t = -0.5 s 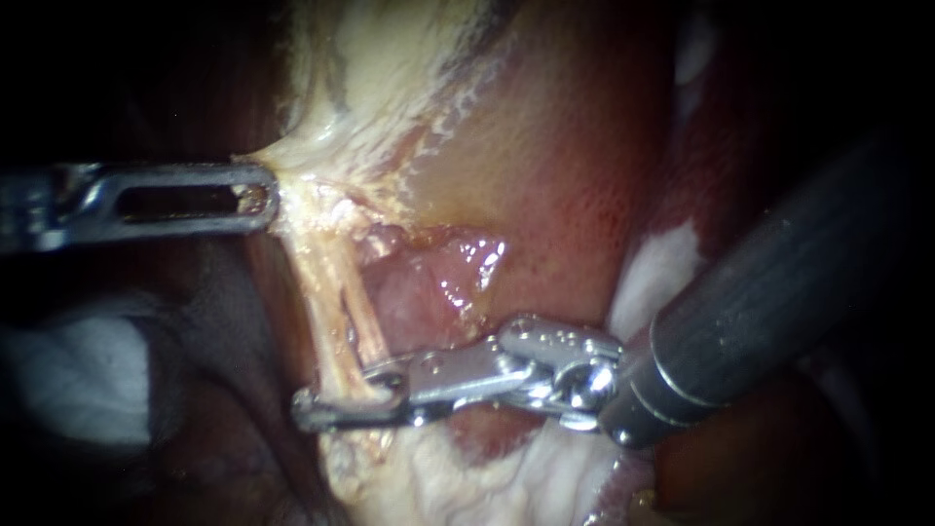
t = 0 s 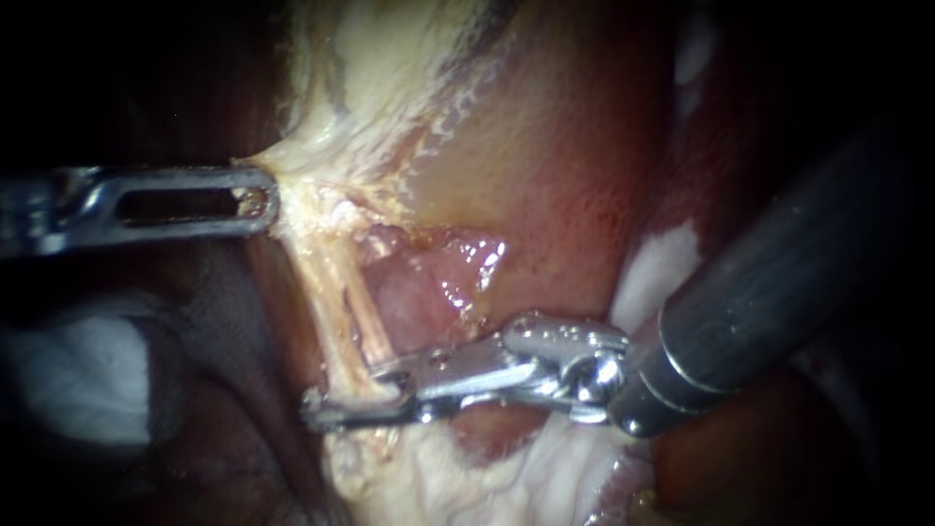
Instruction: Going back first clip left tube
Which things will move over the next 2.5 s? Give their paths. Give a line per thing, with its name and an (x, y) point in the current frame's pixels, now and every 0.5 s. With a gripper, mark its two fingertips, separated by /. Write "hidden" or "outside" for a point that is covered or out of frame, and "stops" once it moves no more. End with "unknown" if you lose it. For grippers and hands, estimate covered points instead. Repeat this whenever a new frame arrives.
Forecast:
white surgical clip: (355, 405) (360, 395) (360, 388) (352, 390) (370, 394) (395, 399)
pale gallbladder with tubes: (367, 155) (365, 152) (366, 153) (367, 153) (387, 156) (411, 160)
left gripper: (279, 205)/(275, 196) (278, 200)/(273, 191) (280, 201)/(276, 192) (279, 200)/(275, 192) (313, 210)/(308, 201) (355, 223)/(350, 212)
right gripper: (307, 397)/(308, 422) (321, 379)/(324, 460) (337, 366)/(354, 463) (469, 317)/(488, 424) (536, 287)/(552, 397) (579, 263)/(592, 376)

